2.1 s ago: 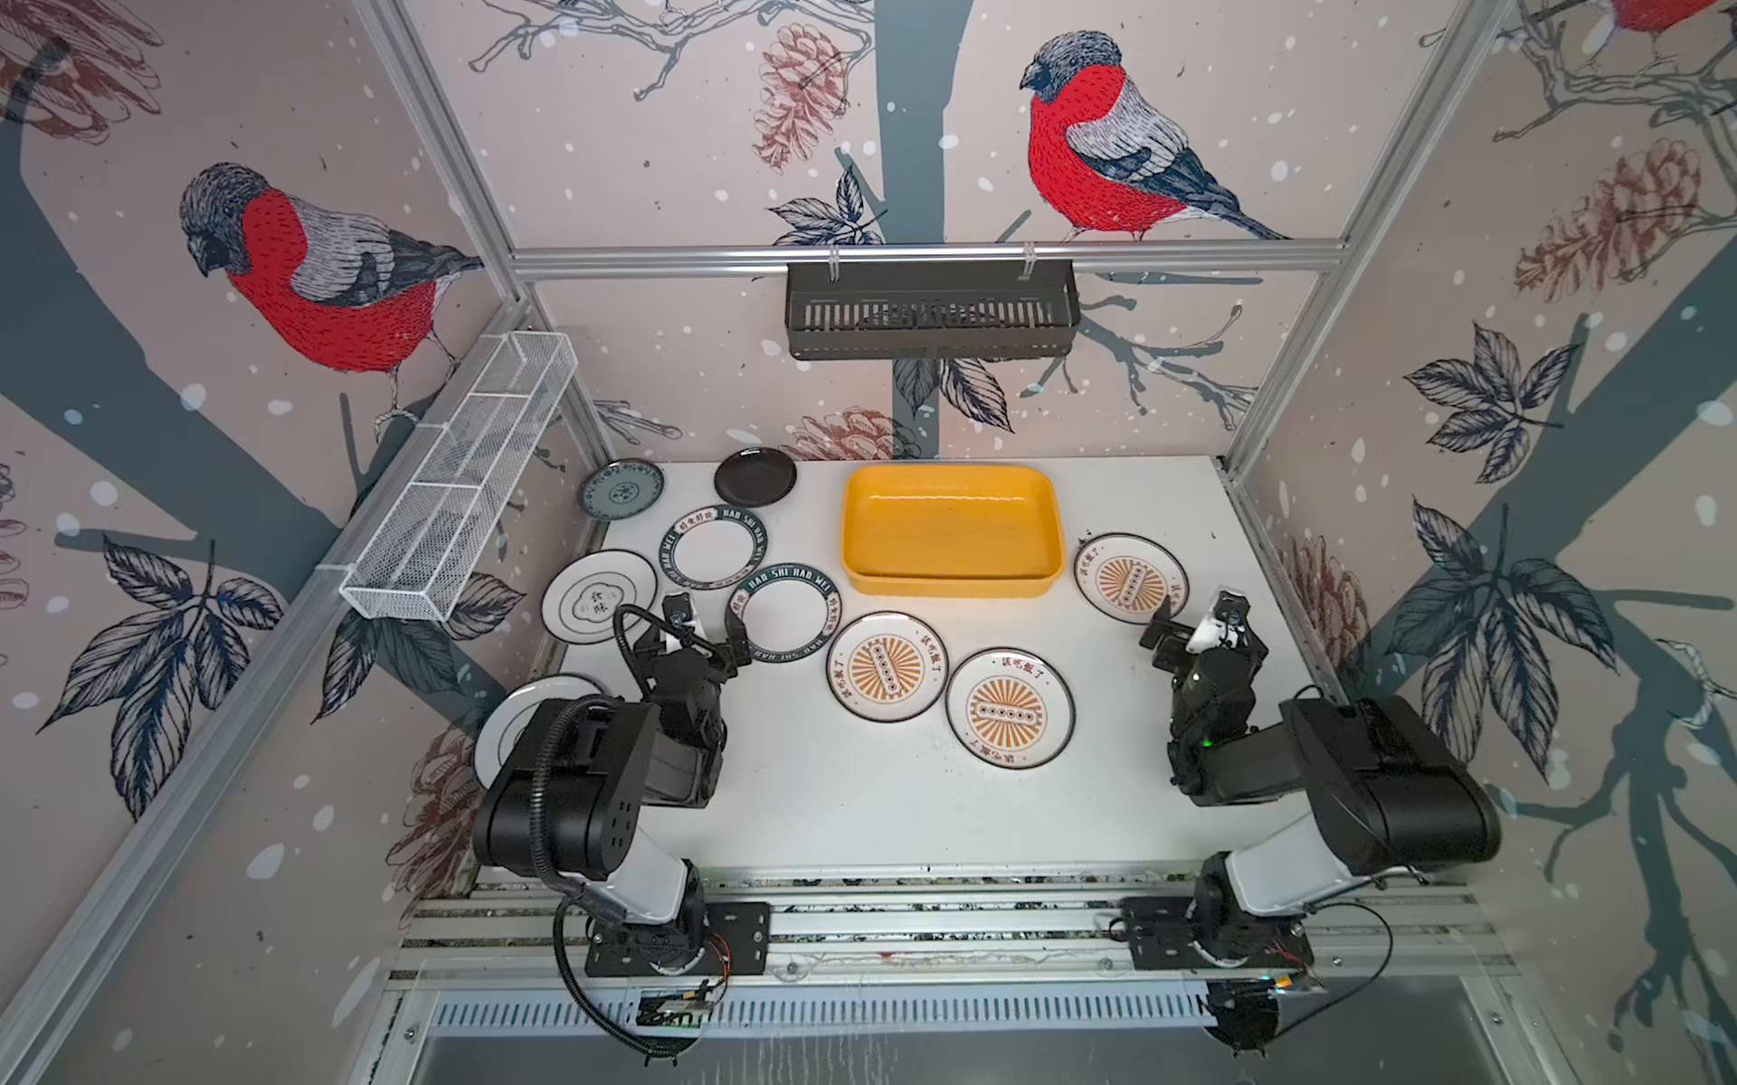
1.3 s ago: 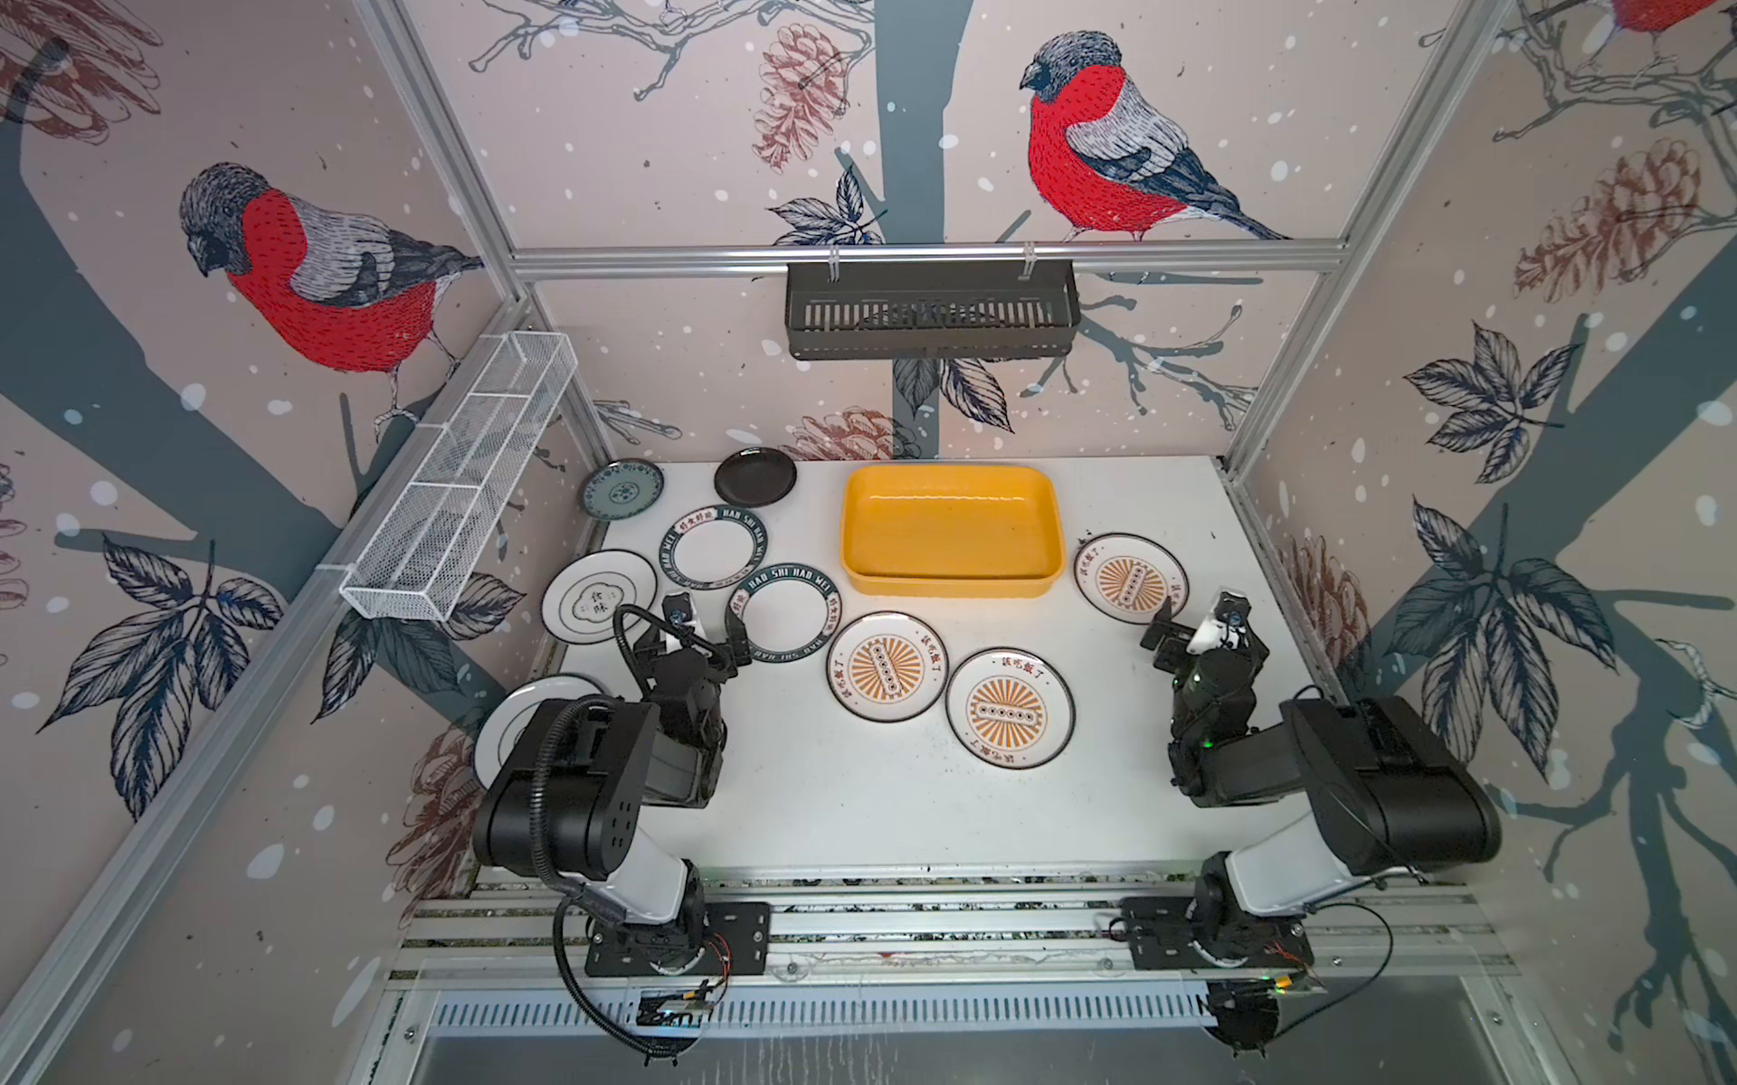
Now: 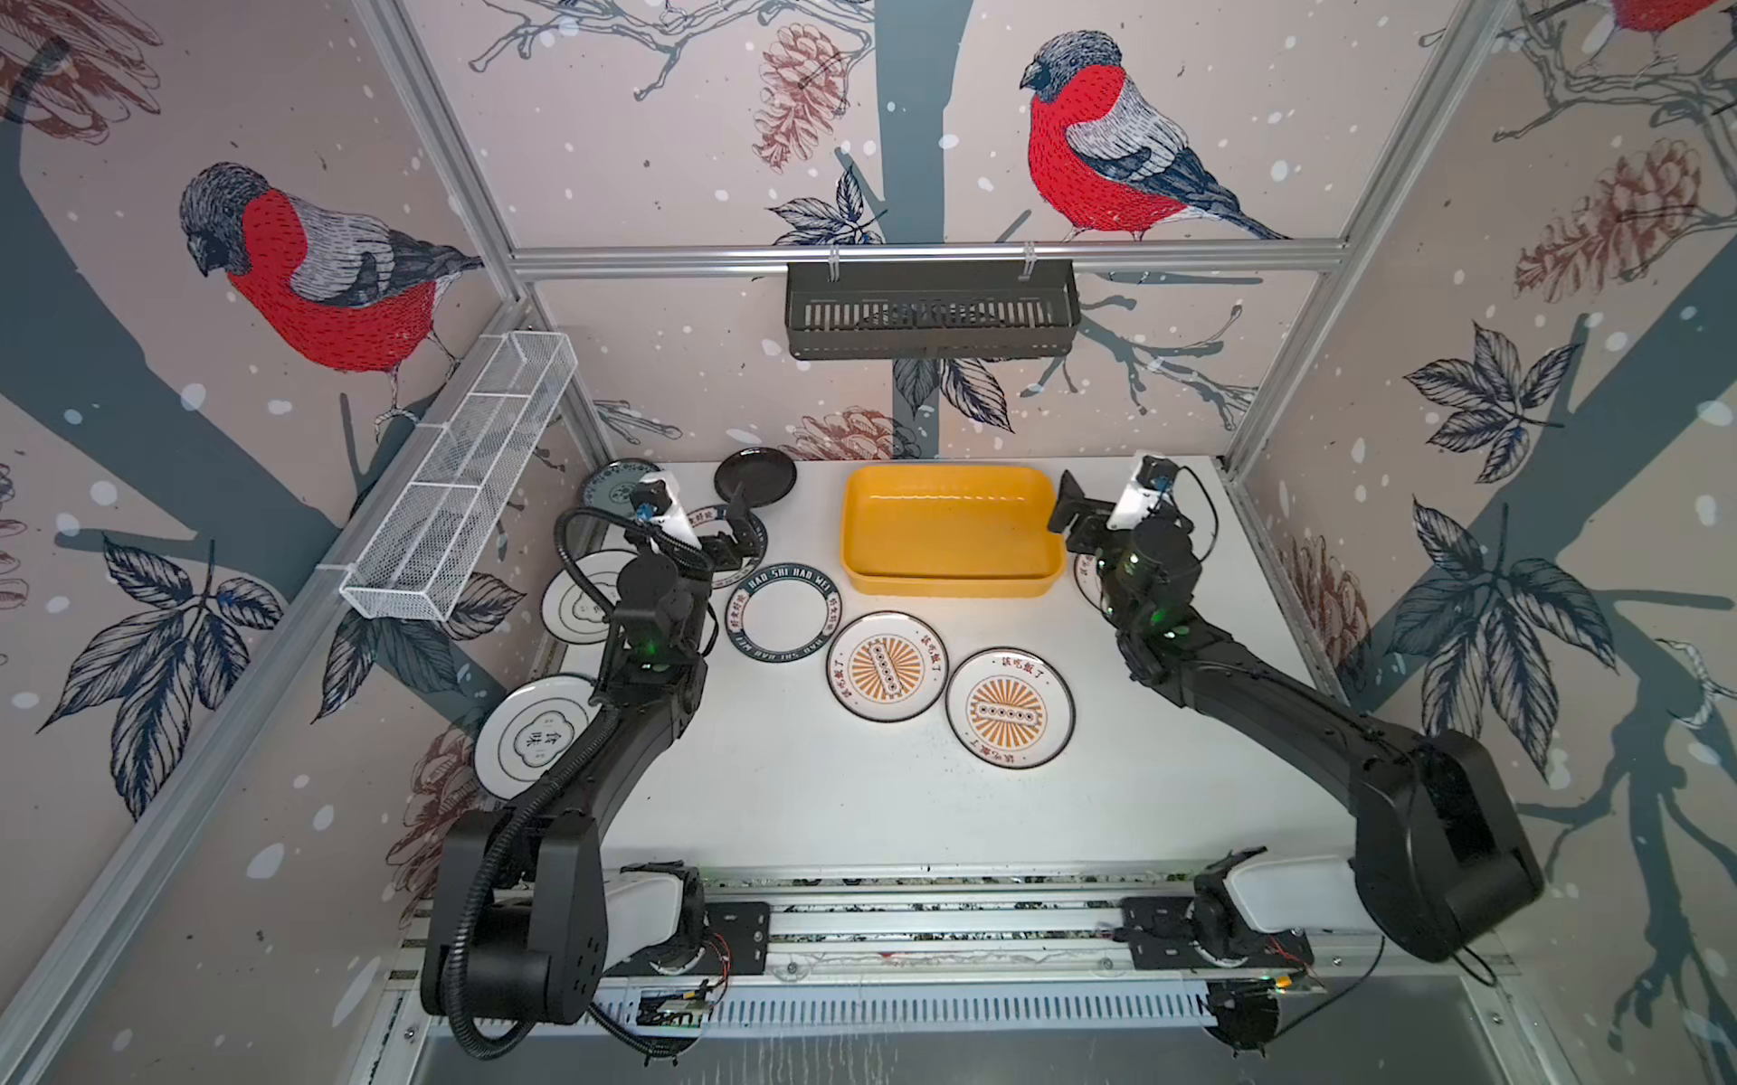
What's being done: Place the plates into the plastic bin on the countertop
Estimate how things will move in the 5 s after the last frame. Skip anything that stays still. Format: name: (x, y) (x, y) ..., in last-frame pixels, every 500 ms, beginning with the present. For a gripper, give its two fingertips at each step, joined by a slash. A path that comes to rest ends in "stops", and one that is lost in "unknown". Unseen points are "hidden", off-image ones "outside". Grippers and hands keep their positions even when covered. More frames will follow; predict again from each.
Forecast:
orange sunburst plate: (1129, 578) (1129, 578) (1129, 578) (1129, 578) (1129, 578) (1129, 578) (1129, 578) (1146, 558) (1118, 518) (1025, 500) (982, 496)
robot's left gripper: (673, 493)/(743, 485) (804, 477)/(847, 465) (805, 524)/(837, 501) (824, 608)/(866, 580) (953, 594)/(1006, 600) (983, 546)/(1036, 562) (961, 546)/(1014, 558) (950, 547)/(1003, 555) (943, 522)/(985, 517) (931, 510)/(960, 498) (934, 512)/(938, 510)
robot's right gripper: (1064, 474)/(1134, 486) (953, 455)/(1006, 467) (1000, 466)/(1047, 487) (1098, 542)/(1145, 576) (1152, 590)/(1173, 642) (1157, 602)/(1168, 647) (1150, 610)/(1153, 624) (1167, 614)/(1168, 617) (1179, 545)/(1180, 548) (1054, 533)/(1056, 535) (1024, 524)/(1025, 527)

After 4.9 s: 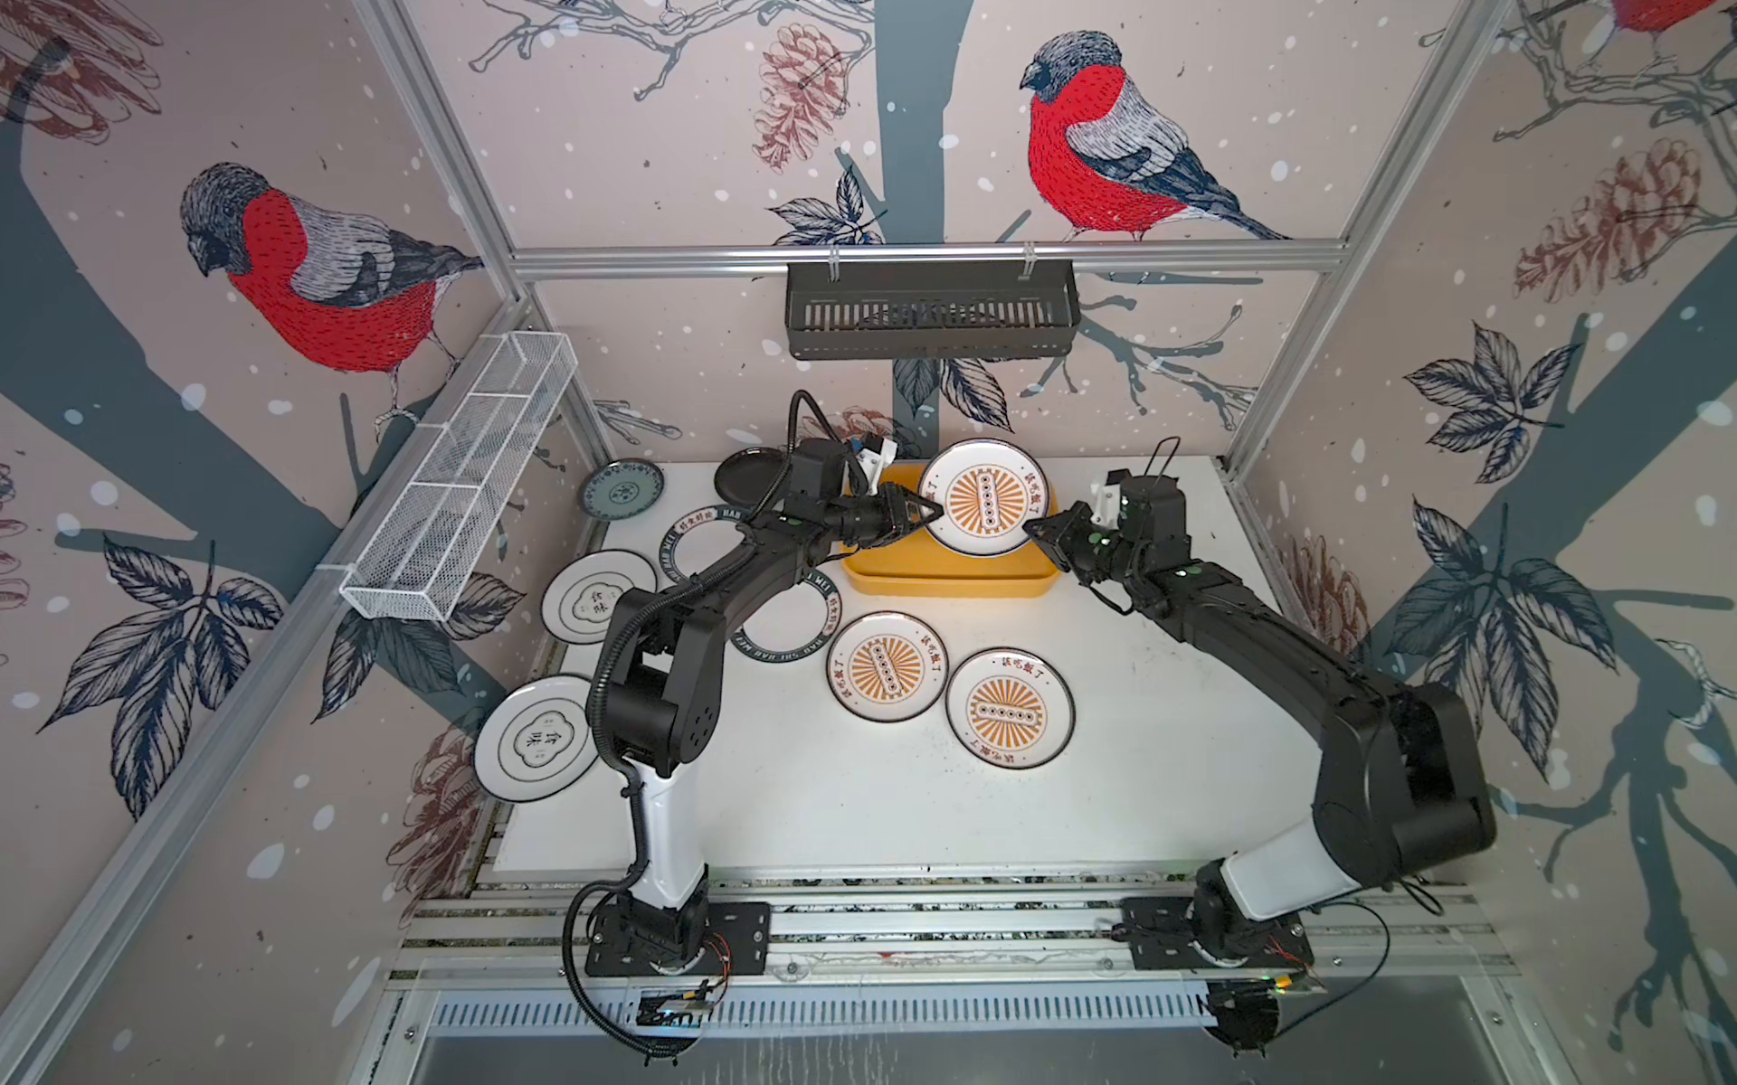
orange sunburst plate: (982, 496) (980, 496) (961, 494) (948, 524) stops
robot's left gripper: (935, 514)/(942, 509) (931, 509)/(933, 507) (918, 505)/(920, 504) (910, 530)/(912, 528) (904, 541)/(914, 535) (893, 532)/(920, 516) (887, 493)/(932, 477) (940, 575)/(995, 568) (862, 570)/(913, 560) (885, 591)/(940, 597) (885, 604)/(940, 614)
robot's right gripper: (1025, 525)/(1026, 528) (1016, 512)/(1035, 539) (1100, 477)/(1140, 519) (1146, 506)/(1194, 552) (1136, 529)/(1185, 574) (1134, 538)/(1185, 582) (1118, 563)/(1172, 601) (1082, 612)/(1135, 643) (1072, 667)/(1121, 701) (1062, 709)/(1098, 743) (1058, 722)/(1079, 743)

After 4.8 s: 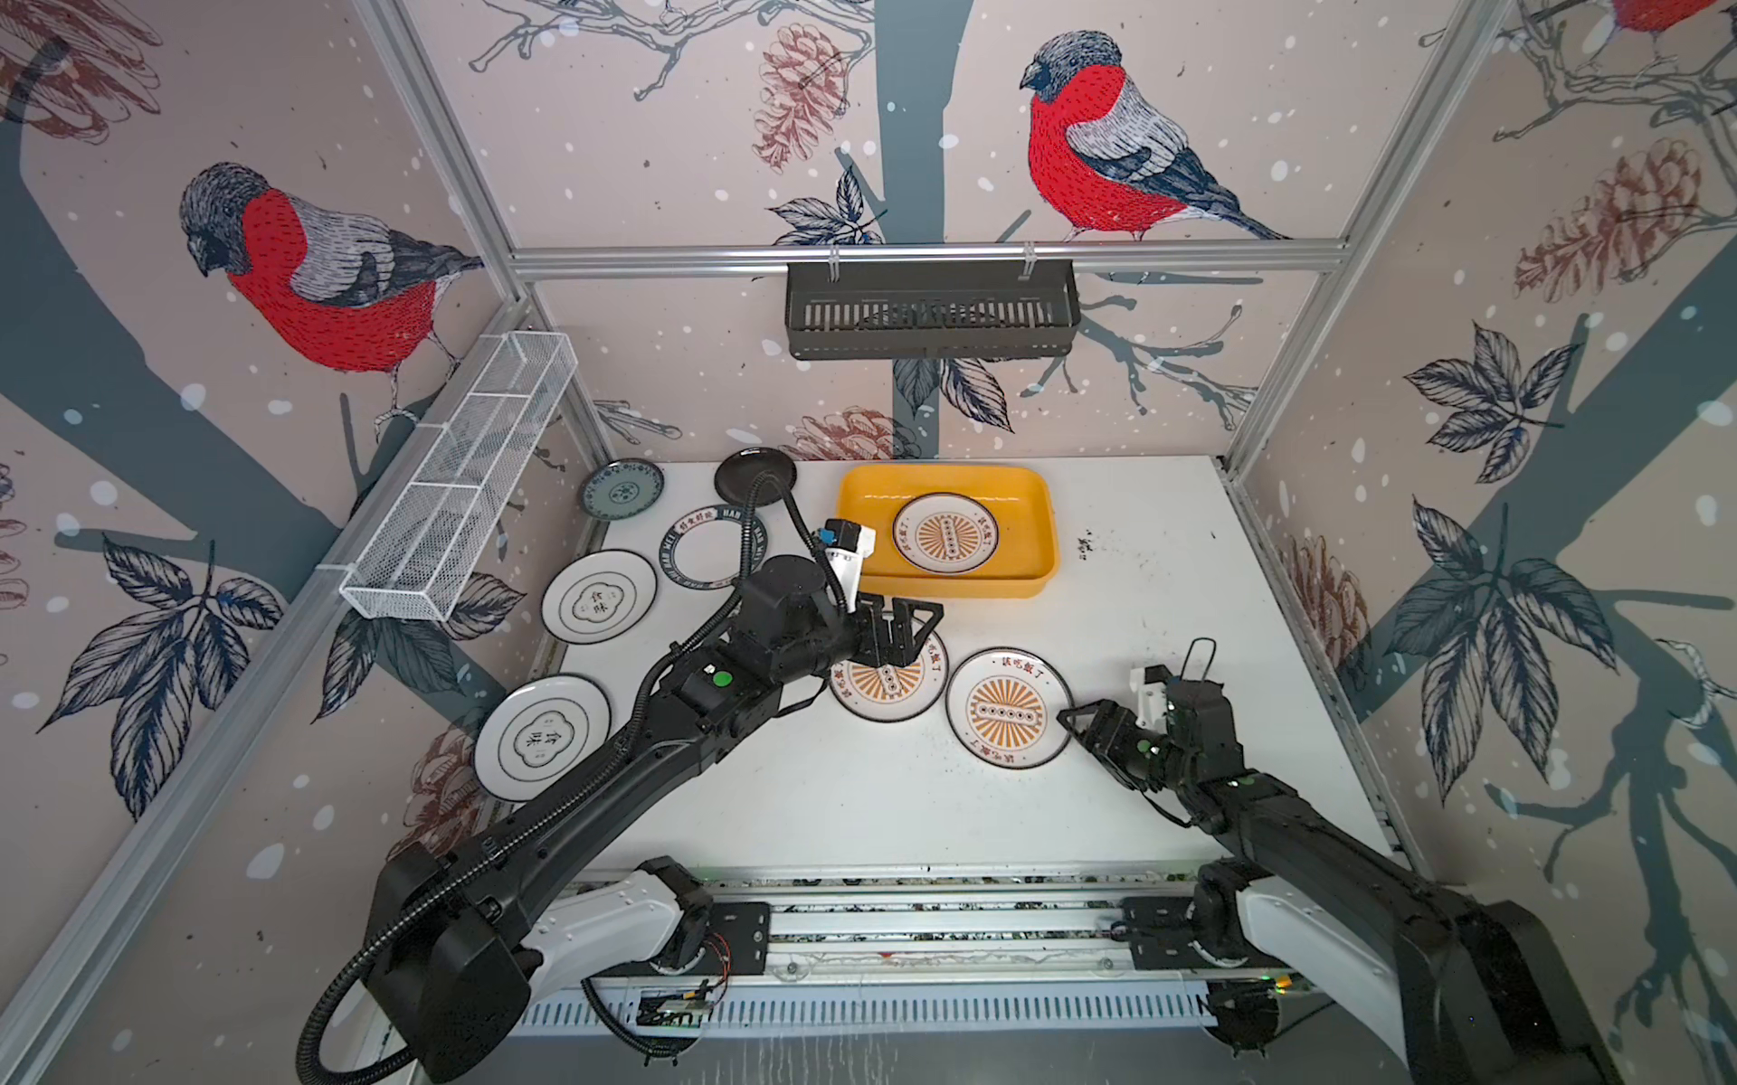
orange sunburst plate: (1010, 708) (1011, 710) (1021, 692) (1043, 622) (1042, 549) (1004, 520) (980, 500) (972, 496) (963, 494) (955, 503) (949, 514)
robot's left gripper: (886, 600)/(941, 610) (882, 608)/(936, 619) (879, 602)/(933, 612) (875, 587)/(925, 593) (907, 556)/(949, 552) (925, 512)/(952, 502) (910, 493)/(926, 484) (916, 486)/(917, 485) (910, 487)/(912, 486) (905, 501)/(907, 499) (909, 507)/(910, 505)
robot's right gripper: (1060, 719)/(1085, 745) (1060, 732)/(1070, 742) (1070, 726)/(1072, 728) (1112, 640)/(1113, 643) (1095, 567)/(1096, 569) (1063, 537)/(1064, 539) (1033, 524)/(1035, 525) (1026, 520)/(1027, 522) (1046, 481)/(1078, 520) (1108, 480)/(1153, 522) (1119, 491)/(1164, 536)

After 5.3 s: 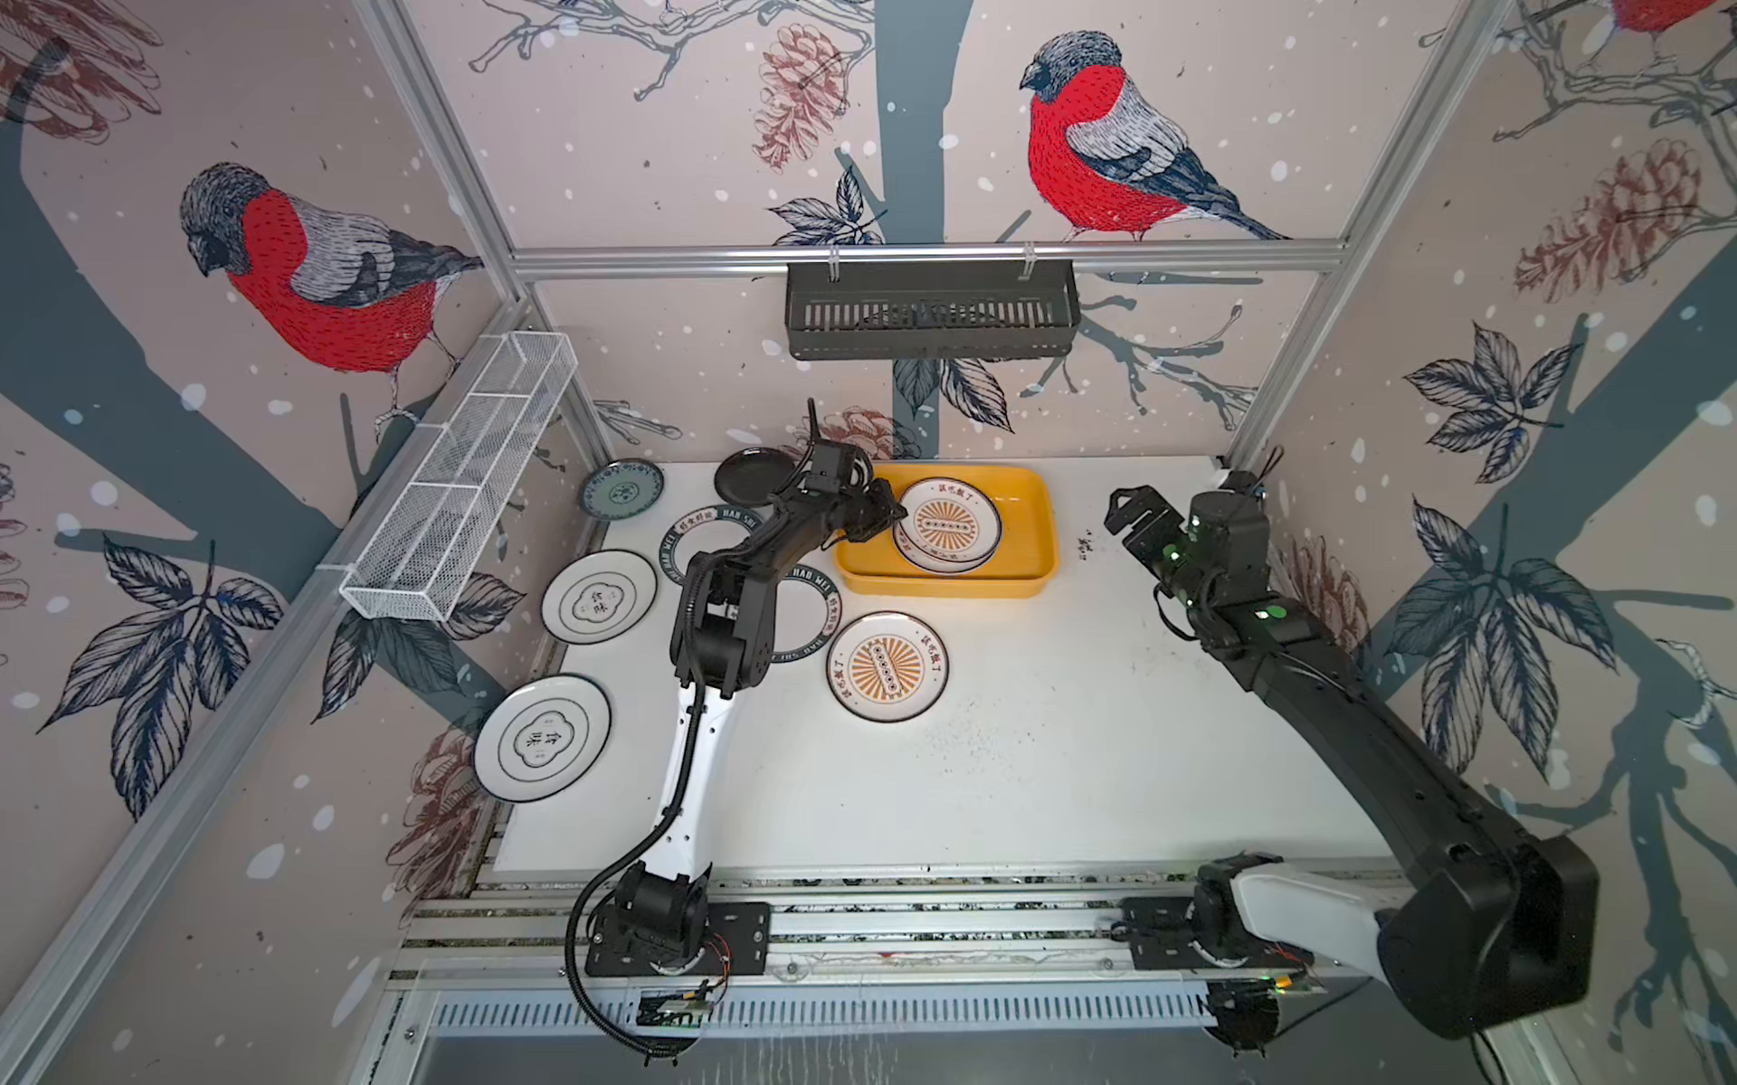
orange sunburst plate: (887, 665) (887, 665) (887, 665) (887, 665) (887, 665) (888, 665) (892, 663) (905, 646) (923, 580) (940, 525) (942, 505)
robot's left gripper: (906, 513)/(908, 511) (900, 523)/(914, 513) (883, 502)/(916, 489) (856, 523)/(895, 507) (822, 635)/(861, 616) (821, 690)/(854, 669) (843, 675)/(856, 666) (849, 659)/(851, 658) (868, 569)/(870, 568) (888, 522)/(889, 521) (892, 497)/(893, 496)
robot's right gripper: (1116, 494)/(1161, 539) (1108, 493)/(1155, 536) (1099, 495)/(1148, 535) (1063, 502)/(1117, 531) (995, 517)/(1050, 533) (974, 526)/(1027, 539) (981, 524)/(1035, 540) (987, 519)/(1042, 537) (1018, 496)/(1068, 517) (982, 518)/(1024, 538) (993, 501)/(1038, 523)

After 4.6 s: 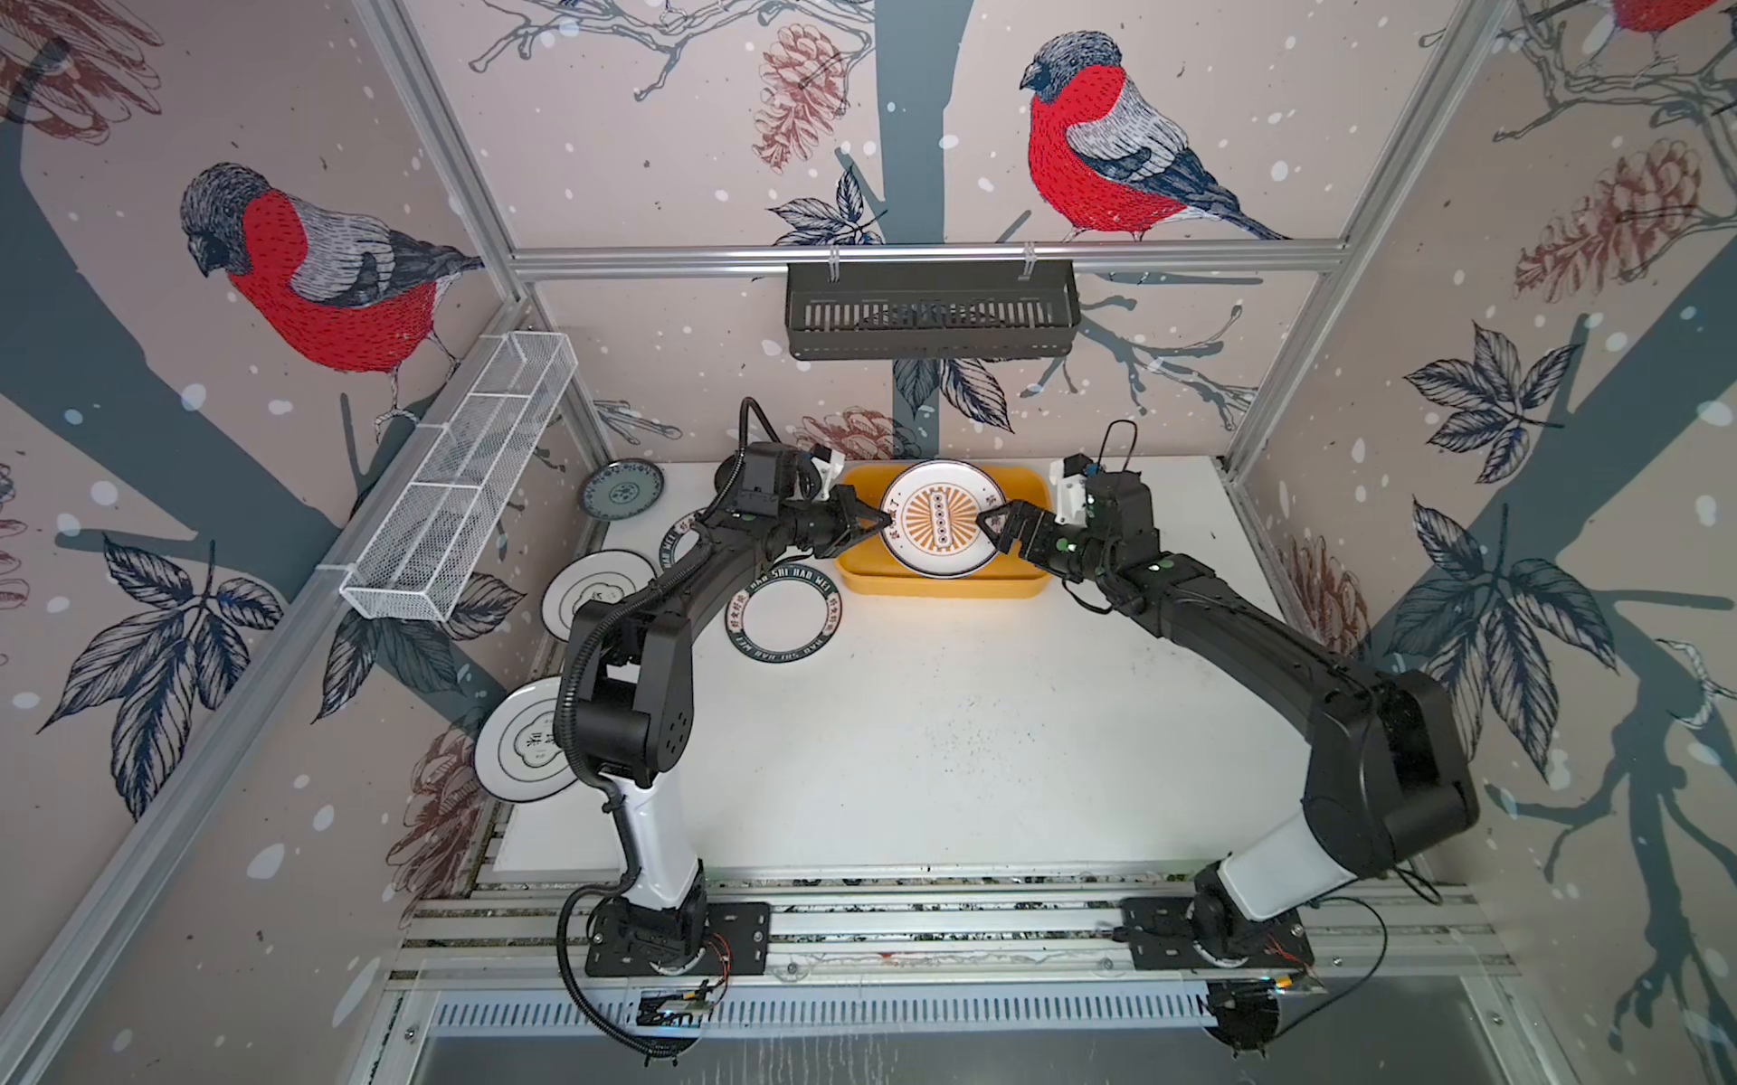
robot's left gripper: (889, 520)/(890, 518) (891, 495)/(893, 493) (898, 505)/(900, 504) (911, 522)/(912, 521) (902, 518)/(917, 507) (897, 521)/(933, 502) (858, 533)/(905, 512) (775, 580)/(819, 549) (728, 649)/(763, 613) (744, 647)/(763, 625) (750, 637)/(753, 634)
robot's right gripper: (979, 518)/(1021, 538) (999, 498)/(1045, 521) (1047, 484)/(1099, 512) (1058, 485)/(1113, 516) (1063, 481)/(1117, 512) (1060, 483)/(1115, 510) (1053, 491)/(1108, 517) (1002, 484)/(1056, 502) (954, 480)/(1006, 493) (959, 481)/(1012, 495) (967, 481)/(1021, 497)

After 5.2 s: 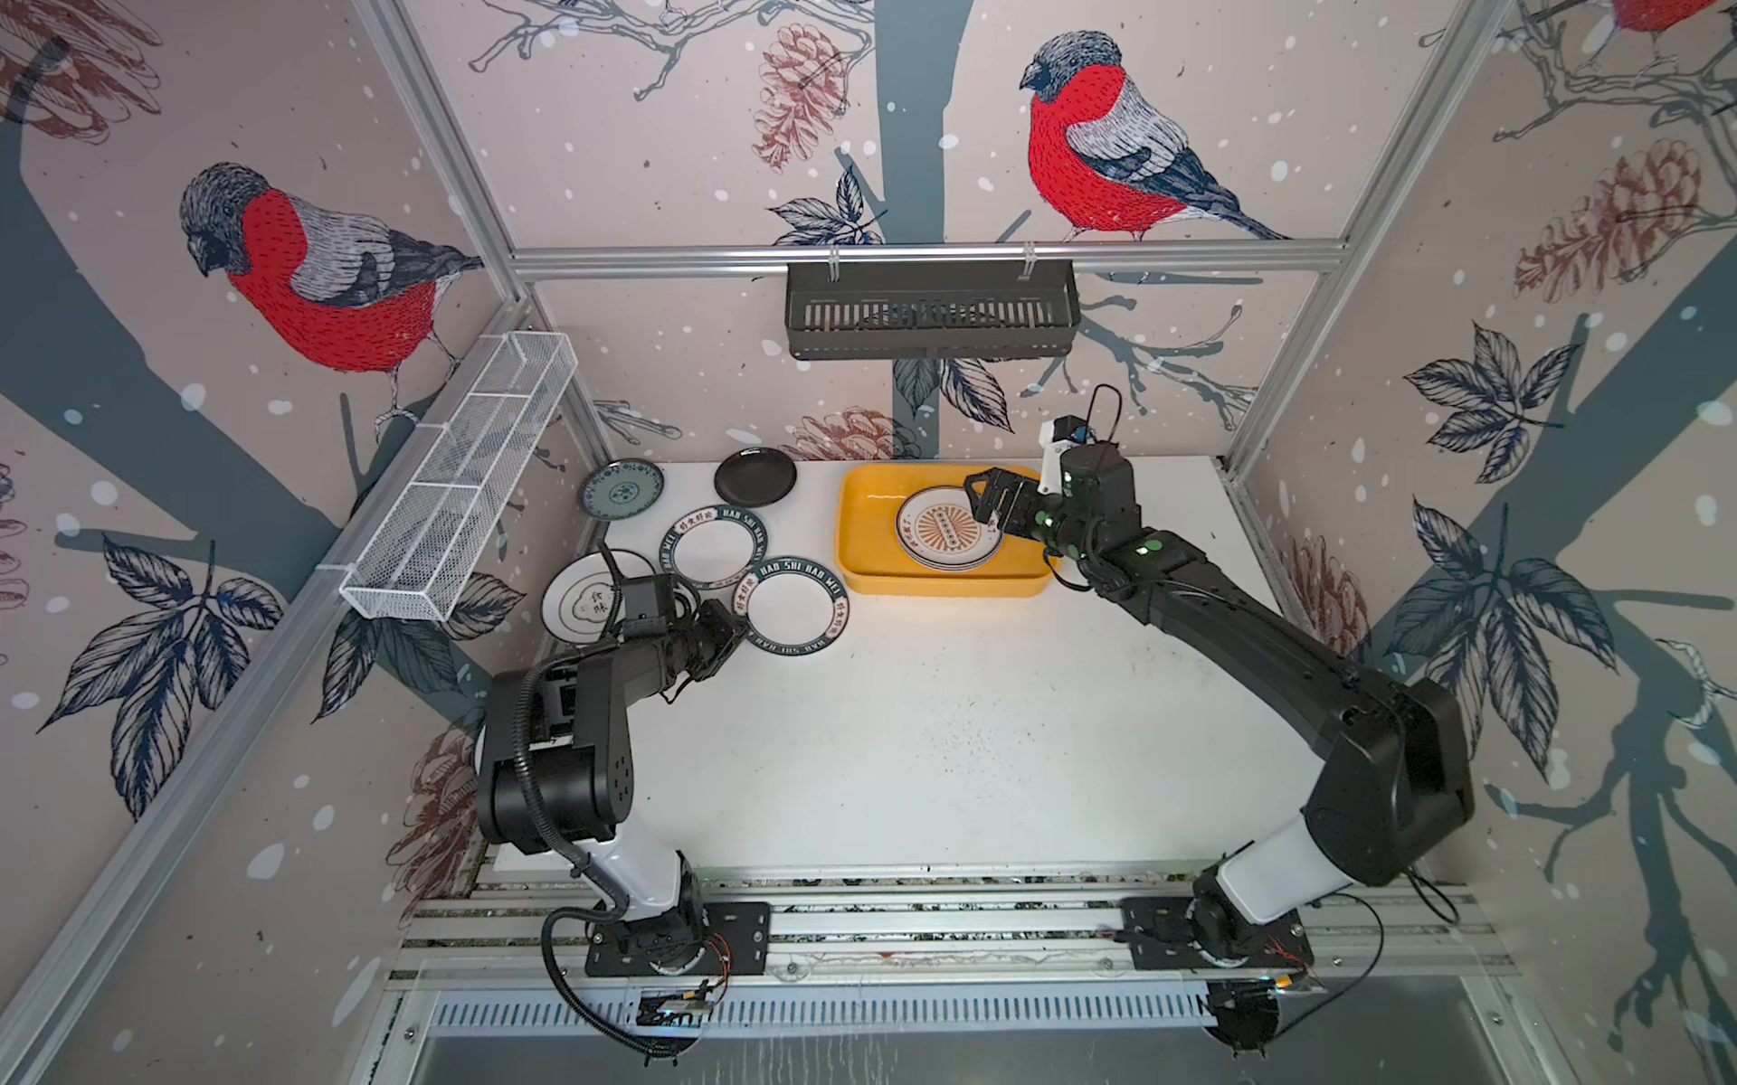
green-rimmed white plate: (790, 605) (763, 556) (768, 524) (814, 499) (893, 488) (920, 483) (920, 483) (920, 483) (940, 488) (942, 486) (939, 507)
robot's left gripper: (746, 630)/(747, 627) (717, 579)/(719, 576) (719, 547)/(721, 545) (762, 517)/(764, 515) (840, 501)/(842, 499) (864, 495)/(865, 494) (866, 497)/(868, 495) (864, 502)/(873, 492) (840, 490)/(863, 467) (780, 510)/(815, 483) (740, 539)/(783, 509)
robot's right gripper: (967, 481)/(1022, 497) (967, 483)/(1020, 499) (961, 485)/(1012, 501) (953, 489)/(1000, 506) (951, 497)/(996, 517) (956, 506)/(984, 521) (961, 509)/(971, 515) (963, 503)/(965, 504) (983, 507)/(985, 509) (983, 500)/(985, 502) (974, 520)/(977, 522)

